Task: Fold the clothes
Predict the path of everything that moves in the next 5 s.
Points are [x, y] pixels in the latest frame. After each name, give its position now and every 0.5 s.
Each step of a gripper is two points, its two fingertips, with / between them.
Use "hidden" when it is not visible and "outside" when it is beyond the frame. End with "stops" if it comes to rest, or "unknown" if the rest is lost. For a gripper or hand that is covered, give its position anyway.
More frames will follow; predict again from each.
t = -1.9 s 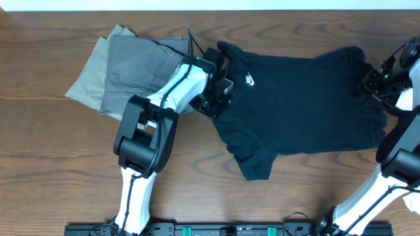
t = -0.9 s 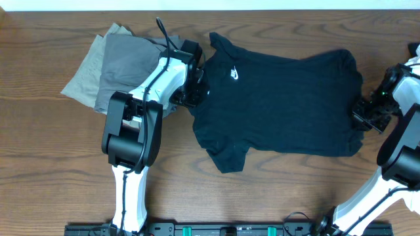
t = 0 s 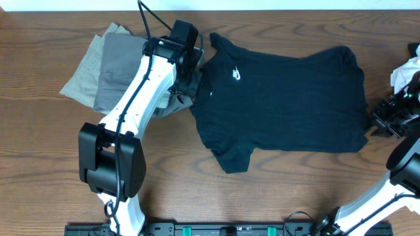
dark T-shirt: [277, 102] [277, 102] [283, 106] [284, 107] stops
robot's left gripper: [178, 86]/[195, 92] [178, 87]/[195, 93] [178, 88]/[195, 94] [175, 96]/[192, 102] [177, 106]/[194, 111] [181, 107]/[198, 112] [183, 101]/[199, 108] [188, 113]/[204, 121] [198, 128]/[212, 137] [223, 149]/[241, 159] [227, 164]/[246, 168]
robot's right gripper: [367, 128]/[372, 133] [359, 136]/[368, 145] [385, 131]/[388, 134] [393, 125]/[401, 133] [371, 143]/[381, 156] [367, 152]/[372, 161] [372, 152]/[373, 155] [373, 152]/[374, 154] [391, 141]/[391, 141] [391, 132]/[391, 132] [391, 132]/[391, 132]

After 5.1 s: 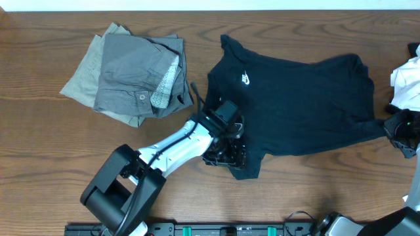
dark T-shirt: [287, 106] [287, 106] [287, 106] [284, 103] [282, 100] [280, 98] [278, 98] [278, 98] [274, 100] [270, 101] [269, 102]
robot's left gripper: [227, 164]/[245, 167] [228, 168]/[241, 168] [229, 166]/[230, 166] [209, 136]/[210, 137] [215, 116]/[216, 116] [202, 92]/[213, 101] [185, 108]/[210, 123] [199, 122]/[203, 124] [186, 120]/[187, 120] stops
robot's right gripper: [391, 132]/[391, 132] [390, 131]/[390, 131] [389, 131]/[389, 131] [382, 130]/[382, 130] [379, 106]/[379, 106] [364, 93]/[372, 106] [355, 119]/[363, 131] [352, 134]/[355, 138] [360, 128]/[367, 138] [329, 123]/[331, 125] [343, 137]/[346, 139]

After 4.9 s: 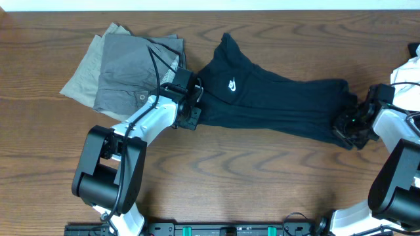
robot's left gripper: [188, 120]/[188, 120] [189, 120]/[189, 120] [177, 115]/[195, 121] [194, 107]/[209, 112] [204, 110]/[218, 114] [210, 111]/[211, 111] [217, 96]/[218, 97] [197, 102]/[208, 105] [201, 108]/[202, 108] [211, 93]/[212, 93] [209, 84]/[224, 89]
robot's right gripper: [336, 134]/[339, 137] [364, 138]/[367, 141] [360, 110]/[364, 114] [339, 99]/[344, 103] [335, 100]/[340, 105] [335, 102]/[341, 107] stops

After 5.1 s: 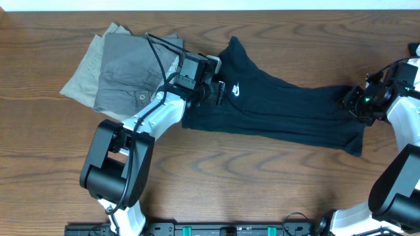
robot's left gripper: [208, 84]/[225, 89] [208, 103]/[220, 106] [215, 105]/[217, 105] [219, 97]/[220, 97] [235, 91]/[235, 91] [219, 95]/[237, 102] [222, 104]/[222, 104] [221, 97]/[222, 97] [207, 76]/[211, 78] [211, 38]/[226, 48] [223, 46]/[236, 56]
robot's right gripper: [336, 103]/[343, 109] [336, 104]/[343, 109] [336, 104]/[343, 110] [336, 104]/[343, 110] [336, 104]/[343, 110] [336, 104]/[343, 111] [335, 104]/[343, 111] [335, 104]/[343, 111] [335, 104]/[344, 111] [336, 95]/[346, 104] [332, 95]/[342, 104]

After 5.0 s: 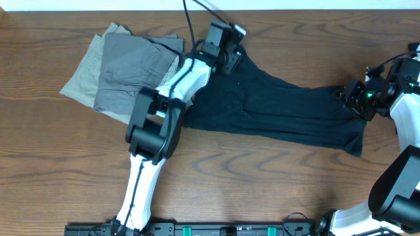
robot's left gripper: [222, 48]/[236, 58] [212, 56]/[233, 71] [193, 65]/[221, 80] [189, 113]/[214, 124] [199, 126]/[199, 127] [198, 131]/[199, 131] stops
robot's right gripper: [332, 95]/[342, 104] [338, 93]/[347, 100] [367, 119]/[375, 130] [347, 132]/[353, 142] [352, 142]/[352, 142] [375, 139]/[375, 140] [352, 139]/[357, 145] [338, 154]/[344, 160] [347, 158]/[347, 158] [370, 146]/[370, 146] [384, 135]/[385, 136]

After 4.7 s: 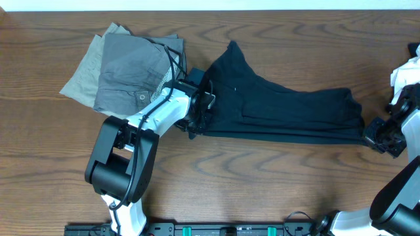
dark T-shirt: [272, 109] [271, 110] [271, 111] [271, 111] [271, 111] [271, 112] [272, 115] [272, 116] [285, 122] [293, 126] [288, 129]
robot's left gripper: [198, 130]/[198, 130] [197, 129]/[197, 130] [197, 129]/[197, 129] [197, 129]/[197, 129] [195, 128]/[198, 129] [197, 128]/[198, 129] [187, 124]/[204, 132] [193, 109]/[212, 117] [196, 106]/[216, 114] [215, 116]/[217, 117] [212, 145]/[213, 146]
robot's right gripper: [373, 146]/[373, 146] [377, 136]/[378, 137] [345, 153]/[353, 160] [340, 151]/[340, 151] [359, 141]/[359, 141] [370, 142]/[372, 143] [358, 133]/[361, 135] [335, 144]/[337, 146] [369, 147]/[373, 150] [340, 99]/[344, 102] [335, 102]/[339, 105]

